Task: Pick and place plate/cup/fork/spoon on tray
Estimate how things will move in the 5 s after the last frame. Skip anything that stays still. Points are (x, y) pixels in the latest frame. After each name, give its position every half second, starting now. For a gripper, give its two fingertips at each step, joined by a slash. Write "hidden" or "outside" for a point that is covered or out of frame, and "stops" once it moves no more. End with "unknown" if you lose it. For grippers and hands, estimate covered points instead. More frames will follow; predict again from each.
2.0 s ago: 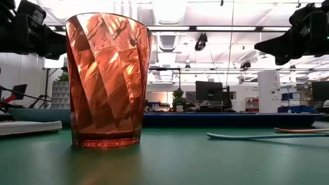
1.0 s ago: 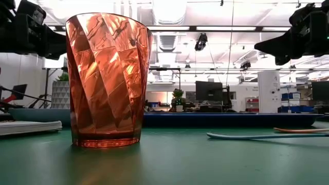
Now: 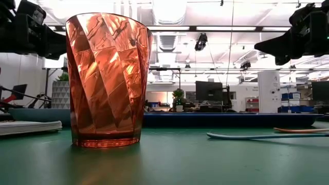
robot's left gripper: (81, 46)/(80, 45) (81, 46)/(80, 45) (81, 46)/(80, 45) (81, 44)/(80, 43) (81, 38)/(80, 37) (81, 35)/(81, 34) (77, 13)/(77, 12) outside outside stops
robot's right gripper: (254, 56)/(254, 56) (254, 56)/(254, 56) (254, 56)/(254, 56) (254, 56)/(254, 56) (254, 56)/(254, 56) (254, 55)/(254, 55) (253, 58)/(253, 58) (243, 44)/(243, 44) (210, 31)/(210, 31) (157, 18)/(157, 18) (126, 2)/(126, 2)

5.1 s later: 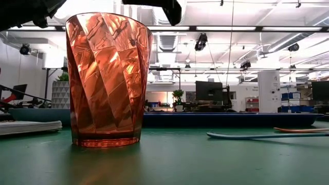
orange translucent cup: (108, 79) (108, 79) (108, 79) (108, 79) (108, 79) (108, 79) (108, 79) (108, 78) (102, 77) (114, 72) (139, 67)
robot's right gripper: (123, 2)/(123, 2) outside outside outside/(105, 9) (115, 13)/(121, 23) (115, 29)/(122, 39) (108, 42)/(115, 50) (109, 51)/(114, 57) (111, 54)/(111, 54) (129, 34)/(129, 34) (148, 56)/(148, 56)

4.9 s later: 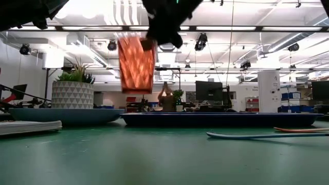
orange translucent cup: (137, 65) (155, 85) (159, 97) (166, 101) stops
robot's left gripper: outside outside outside outside outside outside outside outside (85, 11)/(84, 9) (95, 14)/(94, 11) outside
robot's right gripper: (144, 51)/(144, 51) (163, 73)/(163, 73) (171, 85)/(171, 85) (173, 87)/(175, 87) (171, 73)/(176, 74) (165, 31)/(168, 34) (155, 4)/(157, 8) (169, 24)/(169, 26) (202, 31)/(201, 33) (221, 39)/(219, 40) (232, 30)/(230, 31)

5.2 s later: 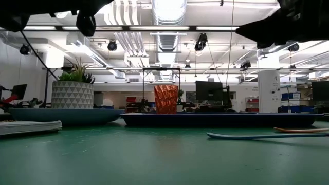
light blue plate: (67, 117) (67, 117) (67, 117) (67, 117) (67, 117) (67, 117) (67, 117) (66, 116) (77, 100) (103, 75) (172, 43)
robot's left gripper: outside (146, 1)/outside (112, 58)/(114, 57) (84, 101)/(85, 101) (83, 102)/(85, 102) (84, 108)/(83, 111) (76, 121)/(74, 126) (74, 123)/(74, 125) (74, 106)/(74, 106) (102, 58)/(102, 58) (179, 15)/(179, 15)
robot's right gripper: (239, 29)/(237, 30) (249, 27)/(247, 28) (249, 24)/(248, 25) (249, 26)/(247, 27) (249, 26)/(247, 27) (249, 26)/(247, 27) (249, 26)/(247, 27) (249, 26)/(247, 28) (249, 26)/(248, 27) (255, 17)/(253, 18) (259, 17)/(257, 19)

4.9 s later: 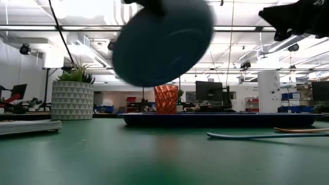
light blue plate: (162, 40) (208, 57) (227, 70) (225, 82) (220, 91) (217, 98) (214, 107) (213, 112) stops
robot's left gripper: (166, 15)/(166, 15) (211, 46)/(211, 46) (231, 69)/(231, 69) (230, 84)/(230, 84) (226, 93)/(226, 93) (225, 93)/(225, 94) (224, 93)/(225, 94) (228, 72)/(230, 73) (206, 10)/(207, 9) outside outside
robot's right gripper: (258, 18)/(256, 20) (270, 3)/(267, 5) outside outside outside outside outside outside (258, 31)/(256, 33) (248, 67)/(248, 70) (219, 55)/(220, 58)

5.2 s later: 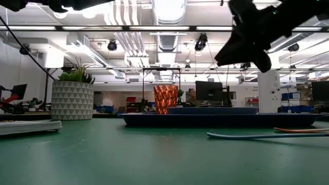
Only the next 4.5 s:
light blue plate: (213, 112) (213, 112) (213, 112) (213, 112) (214, 112) (221, 112) (230, 112) stops
robot's right gripper: (215, 61)/(217, 63) (213, 69)/(213, 69) (197, 77)/(197, 77) (209, 108)/(209, 108) (214, 116)/(214, 116) (223, 117)/(223, 117) (232, 116)/(232, 116) (235, 114)/(235, 114) (212, 108)/(212, 108) (215, 114)/(215, 114)

